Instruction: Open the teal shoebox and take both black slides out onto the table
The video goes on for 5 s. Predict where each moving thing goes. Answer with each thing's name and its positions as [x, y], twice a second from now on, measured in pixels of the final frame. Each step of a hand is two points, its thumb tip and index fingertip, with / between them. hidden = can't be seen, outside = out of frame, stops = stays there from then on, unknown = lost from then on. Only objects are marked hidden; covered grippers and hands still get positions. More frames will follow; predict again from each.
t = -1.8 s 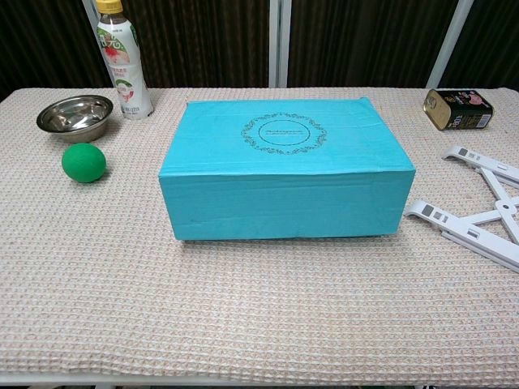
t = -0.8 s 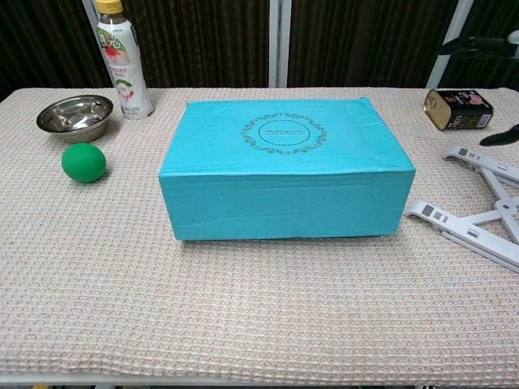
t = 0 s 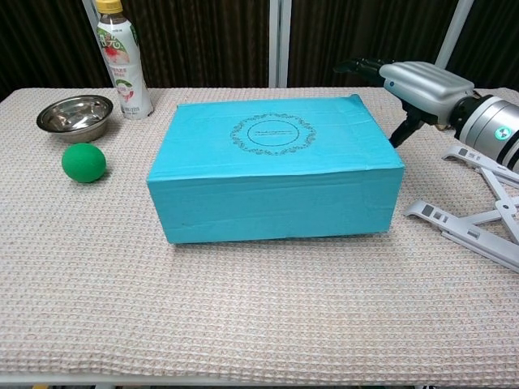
teal shoebox: [276, 169] [267, 143] [272, 135] [276, 130] [275, 158] [275, 165] [275, 165] [275, 165] [275, 165] [264, 169] [266, 169]
black slide sandal: hidden [251, 177] [261, 176] [266, 176] [267, 175] [267, 174] [267, 174] [268, 176] [271, 180] [258, 182] [259, 113]
black slide sandal: hidden hidden hidden [268, 158] [268, 157] [268, 157] [268, 157] [268, 157] [268, 157] [259, 160] [261, 166]
right robot hand: [384, 151]/[335, 70] [379, 128]/[357, 77] [372, 97]/[372, 81] [365, 68]/[379, 73] [476, 68]/[405, 16] [398, 124]/[352, 65] [342, 167]/[303, 115] [323, 193]/[279, 144] [326, 204]/[280, 154] [300, 199]/[264, 152] [309, 129]/[284, 77]

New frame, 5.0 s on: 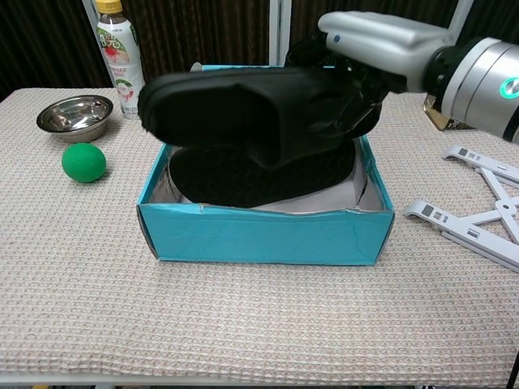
teal shoebox: [266, 169] [266, 169] [266, 169] [266, 169] [266, 169] [266, 169] [273, 171] [282, 175] [286, 177] [282, 178] [279, 177]
black slide sandal: [259, 113] [373, 92] [437, 92] [425, 126] [420, 134] stops
black slide sandal: [261, 166] [261, 166] [261, 166] [261, 166] [261, 166] [261, 166] [265, 170] [269, 175] [271, 177] [267, 165] [218, 92]
right robot hand: [309, 129]/[284, 77] [404, 111]/[395, 65] [460, 95]/[462, 54] outside outside outside outside outside outside outside outside
left robot hand: outside outside outside outside [108, 92]/[144, 34] [176, 138]/[207, 88] [212, 167]/[240, 118] [231, 186]/[257, 138] [237, 192]/[258, 151] [236, 170]/[252, 134] [186, 97]/[197, 57]

